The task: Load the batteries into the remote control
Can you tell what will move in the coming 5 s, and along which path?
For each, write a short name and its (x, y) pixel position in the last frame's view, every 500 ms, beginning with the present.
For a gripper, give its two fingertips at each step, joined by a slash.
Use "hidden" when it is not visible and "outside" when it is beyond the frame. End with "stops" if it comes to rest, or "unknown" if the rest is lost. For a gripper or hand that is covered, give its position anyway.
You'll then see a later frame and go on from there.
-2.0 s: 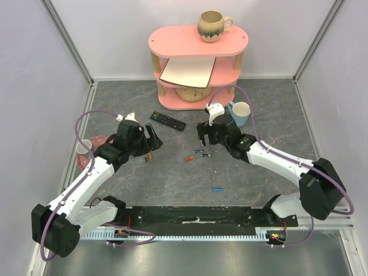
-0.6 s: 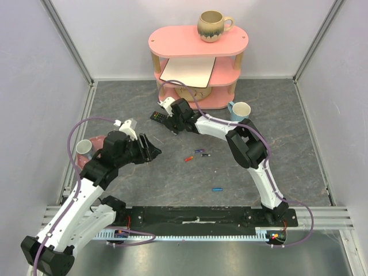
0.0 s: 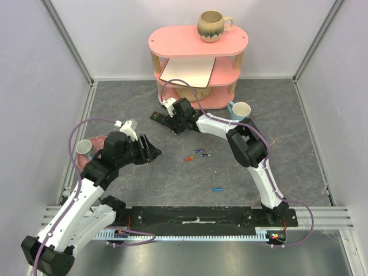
black remote control: (168, 121) (167, 128) (168, 129) (178, 140) (181, 141) (178, 143) (180, 139) (181, 136) (178, 139) stops
robot's left gripper: (152, 153)/(161, 152) (153, 153)/(162, 151) (151, 153)/(164, 149) (155, 149)/(166, 142) (169, 146)/(178, 142) (173, 147)/(181, 144) (165, 148)/(176, 141) (148, 157)/(160, 146) (146, 159)/(159, 148) (161, 141)/(175, 134) (176, 137)/(191, 132)
robot's right gripper: (173, 132)/(181, 124) (175, 140)/(184, 134) (176, 139)/(183, 134) (190, 155)/(197, 150) (191, 157)/(199, 152) (186, 160)/(194, 154) (189, 156)/(198, 151) (182, 149)/(191, 148) (176, 153)/(188, 151) (194, 144)/(212, 140) (207, 151)/(225, 145)

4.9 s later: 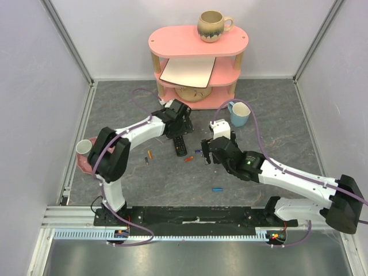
black remote control: (178, 139) (178, 139) (178, 139) (177, 140) (179, 139) (183, 137) (184, 138) (185, 140) (183, 147) (180, 149) (179, 149)
robot's left gripper: (175, 136)/(190, 131) (172, 139)/(187, 135) (170, 142)/(185, 139) (176, 138)/(181, 136) (178, 133)/(185, 131) (183, 135)/(186, 136) (185, 134)/(187, 135) (183, 135)/(185, 138) (179, 137)/(184, 139) (178, 144)/(183, 145) (181, 148)/(185, 148)
robot's right gripper: (206, 151)/(224, 146) (209, 154)/(226, 149) (209, 155)/(226, 149) (210, 154)/(228, 149) (200, 153)/(217, 147) (186, 157)/(196, 149) (181, 159)/(188, 152) (179, 161)/(183, 156) (187, 167)/(193, 159) (187, 166)/(193, 157) (188, 163)/(194, 155)

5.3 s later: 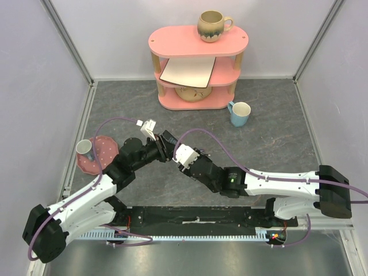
black remote control: (179, 149) (179, 149) (169, 158) (160, 160) (158, 158) stops
robot's left gripper: (181, 148)/(184, 148) (182, 147)/(183, 147) (168, 154)/(170, 154) (161, 155)/(162, 155) (160, 155)/(162, 155) stops
robot's right gripper: (187, 164)/(194, 156) (187, 164)/(194, 155) (184, 168)/(199, 154) (182, 164)/(198, 158) (182, 164)/(196, 162) (176, 164)/(190, 162) (166, 160)/(180, 159) (167, 159)/(180, 158) (167, 158)/(180, 157) (167, 159)/(179, 158) (165, 158)/(176, 157)

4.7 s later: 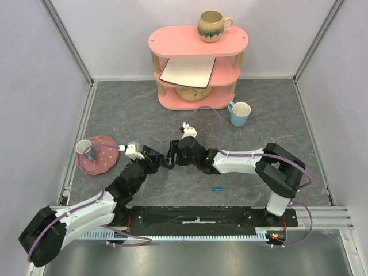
robot's right gripper: (166, 158)/(178, 157) (165, 158)/(176, 157) (165, 158)/(175, 157) (165, 158)/(176, 157) (166, 159)/(177, 158) (167, 159)/(177, 158) (174, 166)/(185, 165) (167, 160)/(178, 160) (166, 161)/(176, 162) stops

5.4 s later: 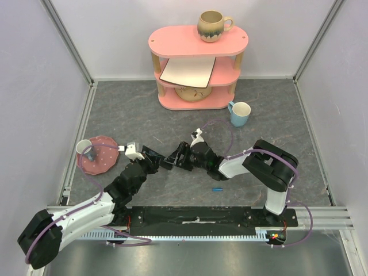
robot's right gripper: (165, 160)/(175, 163) (166, 160)/(175, 164) (166, 160)/(175, 164) (165, 159)/(174, 162) (164, 158)/(172, 160) (164, 158)/(171, 160) (164, 158)/(170, 160) (165, 158)/(172, 160) (169, 161)/(176, 163) (174, 163)/(183, 165) (173, 163)/(184, 165)

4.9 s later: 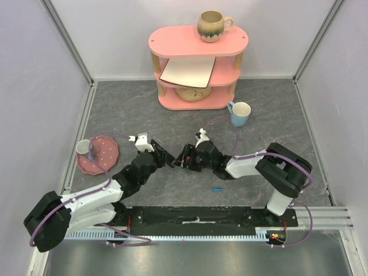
robot's right gripper: (173, 163)/(184, 165) (172, 159)/(182, 162) (173, 158)/(182, 161) (171, 157)/(181, 160) (170, 156)/(178, 159) (170, 156)/(177, 158) (171, 156)/(178, 158) (177, 161)/(186, 164) (171, 157)/(180, 160) stops

